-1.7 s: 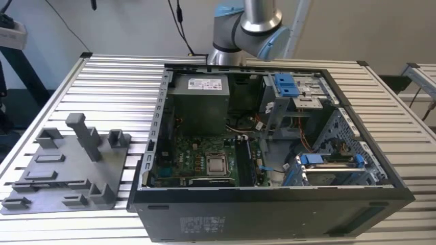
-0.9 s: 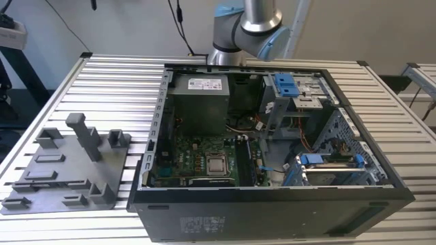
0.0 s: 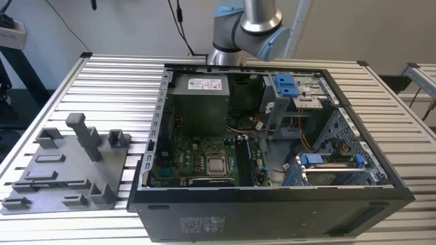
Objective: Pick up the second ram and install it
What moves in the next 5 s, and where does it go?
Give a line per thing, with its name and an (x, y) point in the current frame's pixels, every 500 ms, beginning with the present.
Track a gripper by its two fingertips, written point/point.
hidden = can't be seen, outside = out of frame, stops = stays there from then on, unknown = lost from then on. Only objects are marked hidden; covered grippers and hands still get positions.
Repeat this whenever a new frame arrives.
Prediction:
gripper: (10, 122)/outside (10, 122)/outside (10, 122)/outside (13, 118)/(0, 139) (12, 119)/outside (13, 121)/(0, 143) (15, 124)/(2, 146) (17, 127)/(4, 149) (19, 130)/(7, 151) (22, 132)/(10, 154) (22, 133)/(11, 155)

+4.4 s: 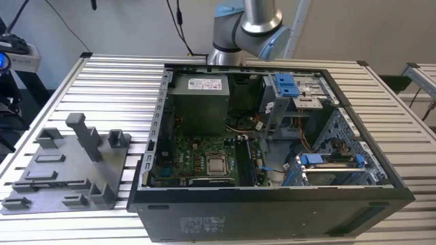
gripper: (21, 132)/(9, 153) (22, 133)/(11, 155) (22, 133)/(11, 155) (23, 134)/(11, 155) (25, 136)/(13, 158) (28, 139)/(17, 160) (30, 140)/(19, 161) (30, 142)/(20, 163) (30, 143)/(19, 165) (30, 145)/(20, 166) (32, 147)/(22, 168)

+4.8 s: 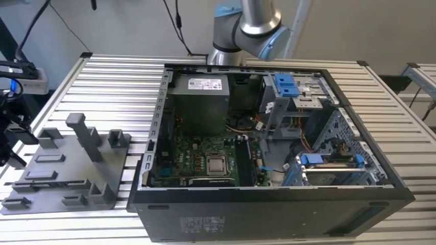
gripper: (31, 146)/(21, 167) (33, 149)/(23, 169) (35, 151)/(25, 172) (36, 154)/(27, 175) (38, 158)/(29, 179) (40, 161)/(32, 182) (42, 164)/(34, 184) (45, 166)/(37, 187) (47, 169)/(39, 189) (49, 171)/(42, 191) (52, 173)/(45, 193)

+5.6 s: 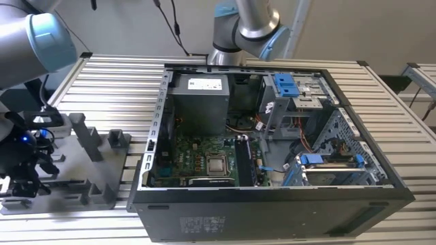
gripper: (53, 175)/(47, 195) (54, 177)/(48, 196) (54, 177)/(48, 197) (55, 177)/(48, 196) (54, 177)/(48, 196) (54, 177)/(47, 197) (54, 177)/(47, 197) (53, 181)/(48, 194) (52, 183)/(49, 192) (52, 185)/(50, 190) (51, 187)/(51, 188)

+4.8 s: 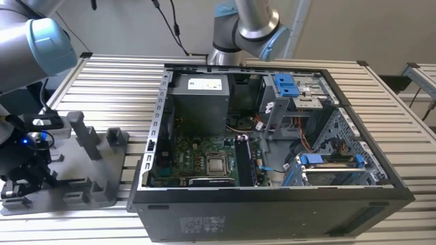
RAM stick: (51, 184) (51, 184) (51, 184) (51, 184) (51, 183) (49, 182) (48, 180) (46, 179) (45, 177) (44, 175) (43, 174)
gripper: (52, 185)/(50, 190) (51, 187)/(51, 188) (51, 187)/(51, 189) (51, 187)/(51, 189) (52, 187)/(51, 189) (51, 186)/(50, 188) (49, 184)/(48, 186) (47, 182)/(46, 184) (45, 180)/(44, 182) (44, 179)/(43, 181) (42, 177)/(41, 179)

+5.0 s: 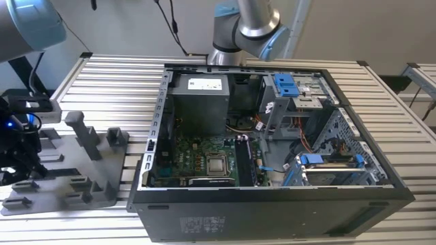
RAM stick: (43, 174) (41, 171) (40, 169) (38, 167) (37, 166) (35, 164) (33, 161) (31, 159) (29, 156) (25, 152) (22, 148)
gripper: (42, 177)/(41, 179) (40, 175)/(39, 177) (38, 173)/(37, 175) (36, 172)/(36, 174) (35, 170)/(34, 172) (33, 168)/(32, 170) (30, 166)/(29, 168) (28, 163)/(27, 165) (24, 160)/(24, 162) (21, 156)/(20, 158) (17, 152)/(16, 155)

